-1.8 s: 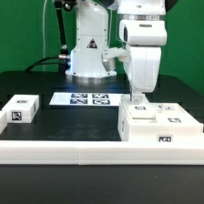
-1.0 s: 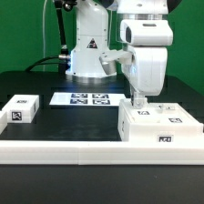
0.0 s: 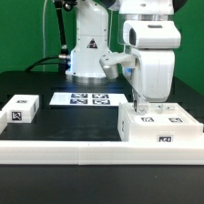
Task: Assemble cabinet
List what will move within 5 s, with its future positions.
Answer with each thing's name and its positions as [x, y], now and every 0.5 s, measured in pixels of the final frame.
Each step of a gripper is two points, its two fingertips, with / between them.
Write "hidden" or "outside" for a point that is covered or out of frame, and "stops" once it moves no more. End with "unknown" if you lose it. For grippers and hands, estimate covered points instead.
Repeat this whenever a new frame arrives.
gripper: [140, 112]/[139, 111] [142, 115]/[137, 109] [145, 119]/[135, 106] [133, 104]/[136, 95] [131, 106]/[143, 97] [127, 97]/[159, 93] [124, 98]/[164, 94] [129, 100]/[166, 96] [127, 101]/[164, 97] [134, 107]/[169, 105] [131, 109]/[166, 106]

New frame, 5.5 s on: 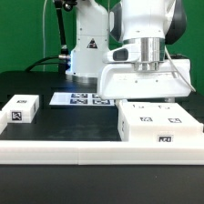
white cabinet door: [143, 114] [143, 114] [143, 114] [143, 114] [143, 114] [143, 114] [143, 112] [144, 109] [145, 105] [144, 103] [145, 103]
white cabinet body: [158, 122] [158, 122] [158, 122] [158, 122] [157, 122] [157, 122] [157, 120] [157, 118] [159, 114] [157, 111] [158, 109]
gripper: [127, 121]/[162, 119] [128, 120]/[163, 118] [125, 123]/[162, 122] [123, 125]/[159, 123] [125, 124]/[161, 123] [141, 124]/[151, 123] [144, 124]/[145, 124] [144, 118]/[144, 118] [148, 100]/[148, 100] [145, 98]/[145, 98] [147, 86]/[147, 86]

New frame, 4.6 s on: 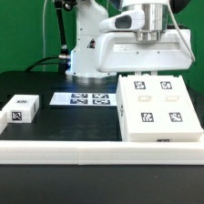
white cabinet door: [144, 103] [145, 103] [146, 102] [147, 101] [142, 102] [140, 103] [143, 107] [147, 114] stops
white cabinet body: [157, 111] [158, 109] [159, 107] [160, 106] [155, 106] [154, 106] [157, 107] [160, 110] stops
gripper: [144, 94]/[144, 94] [147, 87]/[147, 87] [148, 81]/[149, 81] [150, 77]/[150, 77] [141, 78]/[141, 78] [143, 73]/[143, 73] [145, 69]/[145, 69] [148, 67]/[148, 67] [139, 68]/[156, 66] [129, 69]/[166, 66] [118, 73]/[156, 72]

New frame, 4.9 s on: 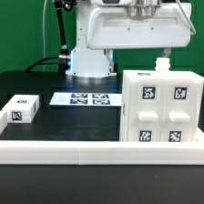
white cabinet top block: [21, 108] [21, 108] [21, 108] [21, 108] [21, 108] [21, 108] [21, 108] [21, 108] [23, 106] [31, 94] [40, 82]
gripper: [117, 72]/[156, 70] [115, 75]/[154, 74] [74, 80]/[112, 78] [44, 82]/[82, 82] [17, 83]/[55, 83] [5, 89]/[41, 88] [3, 98]/[39, 97] [4, 106]/[40, 106] [6, 107]/[37, 107] [9, 107]/[34, 107] [17, 89]/[43, 89]

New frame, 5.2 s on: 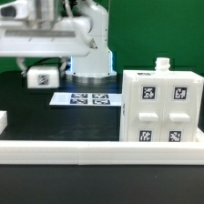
white cabinet top block: [43, 77] [75, 64] [101, 53] [138, 44] [159, 42] [161, 48] [164, 54] [166, 61] stops
gripper: [34, 74]/[60, 74] [80, 52]/[109, 54] [79, 54]/[108, 56] [119, 42]/[151, 43] [139, 43]/[171, 44] [144, 46]/[178, 47] [143, 56]/[176, 58] [143, 60]/[175, 61] [143, 60]/[176, 61] [136, 55]/[183, 56] [136, 60]/[182, 61]

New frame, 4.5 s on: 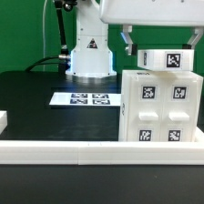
white cabinet door: [147, 114] [147, 114] [148, 114] [148, 114] [149, 114] [150, 114] [151, 113] [151, 113] [149, 114] stops
white cabinet body: [160, 110] [160, 110] [161, 110] [162, 110] [163, 110] [163, 110] [164, 110] [164, 110] [162, 110] stops
gripper: [136, 55]/[183, 56] [136, 60]/[182, 61] [147, 57]/[180, 58] [148, 57]/[183, 58] [152, 58]/[184, 59] [159, 59]/[179, 59] [171, 59]/[171, 60] [177, 57]/[171, 59] [179, 49]/[175, 49] [179, 44]/[184, 44] [168, 41]/outside

